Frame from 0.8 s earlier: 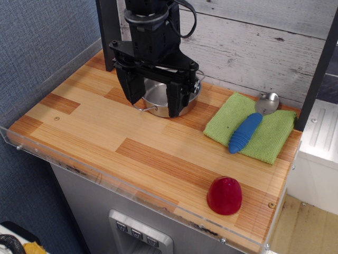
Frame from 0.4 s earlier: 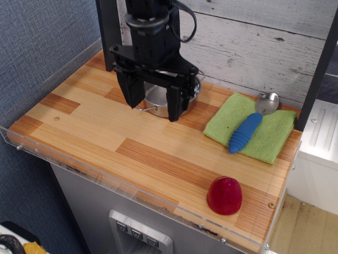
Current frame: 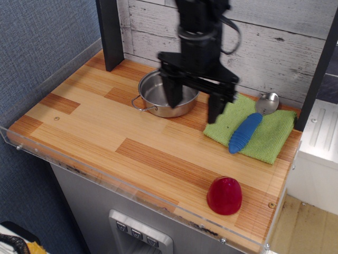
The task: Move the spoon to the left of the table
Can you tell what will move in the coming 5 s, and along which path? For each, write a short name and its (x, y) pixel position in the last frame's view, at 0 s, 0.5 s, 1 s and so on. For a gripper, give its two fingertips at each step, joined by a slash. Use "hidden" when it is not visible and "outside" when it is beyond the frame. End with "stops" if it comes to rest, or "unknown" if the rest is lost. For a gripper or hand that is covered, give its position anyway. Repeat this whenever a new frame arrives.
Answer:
spoon with blue handle: (253, 122) (253, 122) (253, 122) (254, 119) (255, 114) (251, 108) (186, 104) (135, 103) (88, 104) (63, 104) (58, 103)
black robot gripper: (173, 107)/(212, 123) (197, 116)/(235, 131) (220, 126)/(259, 139) (232, 127)/(266, 138) (235, 123)/(262, 133) (232, 118)/(252, 126) (166, 113)/(182, 121) (114, 110)/(129, 119) (67, 111)/(81, 119) (43, 111)/(56, 119) (37, 109)/(53, 117)

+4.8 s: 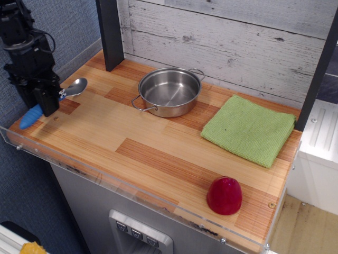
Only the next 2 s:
spoon with blue handle: (53, 103) (66, 103) (78, 104) (83, 104) (83, 104)
black robot gripper: (34, 109)/(48, 116) (42, 110)/(61, 118) (49, 111)/(74, 120) (63, 93)/(96, 106) (74, 74)/(113, 91)

